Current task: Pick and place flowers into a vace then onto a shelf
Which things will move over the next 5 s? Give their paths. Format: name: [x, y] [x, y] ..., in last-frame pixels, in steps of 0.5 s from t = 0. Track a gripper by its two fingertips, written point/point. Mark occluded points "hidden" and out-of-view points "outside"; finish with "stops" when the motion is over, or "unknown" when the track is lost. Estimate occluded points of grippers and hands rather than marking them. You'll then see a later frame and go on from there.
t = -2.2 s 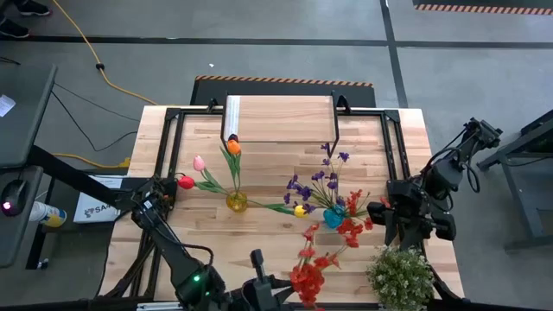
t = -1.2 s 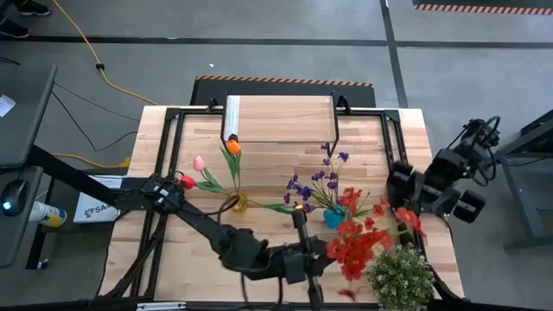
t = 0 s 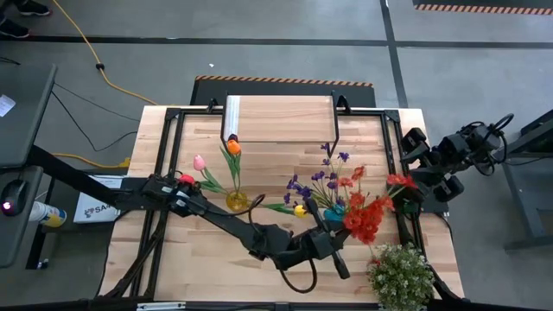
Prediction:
red flower bunch: [364, 215] [361, 212] [357, 209] [354, 206] [353, 205] [352, 207] [350, 207] [348, 208] [341, 207] stops
purple flower bunch: [320, 184] [320, 184] [320, 184] [321, 184] [321, 184] [320, 186] [319, 189] [318, 192] [303, 197] [299, 197] [297, 196]
robot's left gripper: [363, 220]/[364, 222] [364, 217]/[365, 219] [353, 211]/[354, 213] [351, 206]/[352, 207] [351, 204]/[352, 206] [351, 210]/[354, 213] [338, 208]/[343, 213] [334, 210]/[346, 223] [319, 219]/[335, 235] [323, 215]/[337, 230] [325, 209]/[340, 224]

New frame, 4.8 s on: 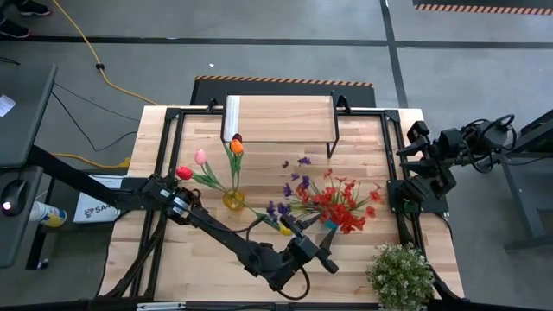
robot's left gripper: [325, 212]/[339, 226] [326, 205]/[341, 219] [313, 197]/[329, 210] [292, 212]/[309, 227] [281, 239]/[296, 257] [277, 276]/[289, 296] [273, 287]/[282, 305] [281, 288]/[288, 304] [297, 289]/[304, 303] stops
robot's right gripper: [398, 164]/[394, 155] [398, 165]/[394, 155] [398, 165]/[394, 155] [399, 164]/[395, 154] [419, 176]/[410, 167] [412, 207]/[400, 196] [416, 246]/[402, 241] [415, 271]/[403, 266] [386, 248]/[384, 241] [366, 235]/[367, 228] [355, 238]/[355, 232]

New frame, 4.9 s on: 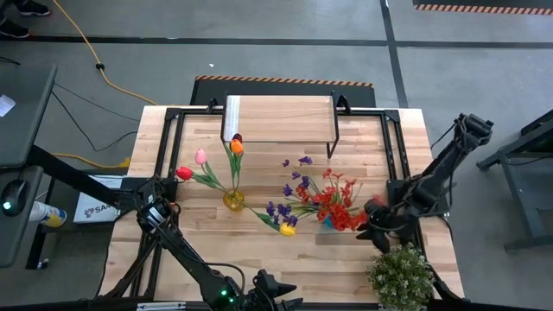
robot's right gripper: [357, 238]/[357, 231] [347, 233]/[346, 227] [353, 238]/[352, 231] [370, 248]/[369, 243] [379, 246]/[377, 241] [365, 229]/[364, 224] [356, 227]/[354, 222] [354, 222]/[353, 216] [349, 217]/[348, 210] [347, 221]/[345, 214] [346, 223]/[343, 216]

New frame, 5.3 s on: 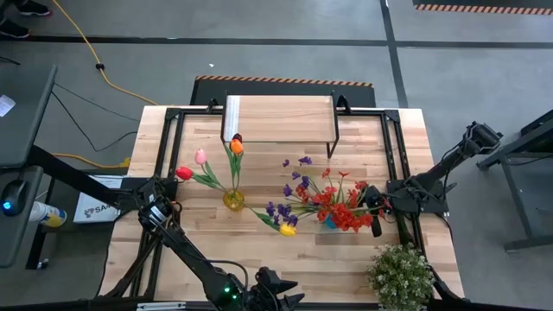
purple flower bunch: [297, 196] [297, 196] [296, 197] [295, 200] [295, 200] [295, 200] [293, 201] [291, 203] stops
robot's right gripper: [344, 219]/[342, 210] [343, 222]/[340, 208] [340, 221]/[337, 207] [336, 220]/[334, 206] [336, 220]/[334, 205] [336, 220]/[333, 205] [333, 218]/[330, 203] [329, 218]/[327, 203] stops

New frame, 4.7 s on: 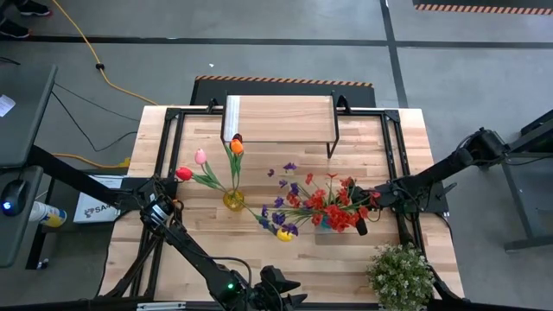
red flower bunch: [330, 207] [330, 208] [329, 207] [328, 206] [328, 206] [325, 206] [323, 205] [321, 203] stops
robot's right gripper: [330, 220]/[327, 205] [331, 222]/[328, 207] [330, 220]/[327, 205] [330, 220]/[326, 205] [329, 220]/[326, 205] [325, 220]/[322, 204] [324, 217]/[321, 202] [322, 219]/[318, 204] stops

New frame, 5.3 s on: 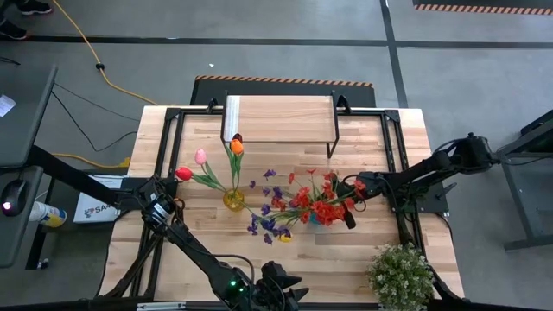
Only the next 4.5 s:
red flower bunch: [317, 201] [317, 201] [317, 201] [316, 199] [316, 196] [316, 193] [316, 193] [316, 190] [319, 187] [324, 168]
purple flower bunch: [276, 207] [276, 208] [276, 208] [276, 208] [276, 207] [276, 205] [276, 205] [276, 202] [276, 197] [279, 174]
blue vase: [315, 214] [315, 214] [315, 214] [315, 214] [315, 214] [315, 213] [314, 213] [314, 212] [312, 210] [312, 194]
robot's right gripper: [317, 217]/[313, 202] [317, 216]/[312, 201] [317, 216]/[312, 202] [316, 215]/[313, 203] [316, 214]/[313, 203] [316, 212]/[313, 204] [315, 212]/[313, 203] [314, 210]/[312, 201] [314, 208]/[311, 199] [316, 192]/[314, 183]

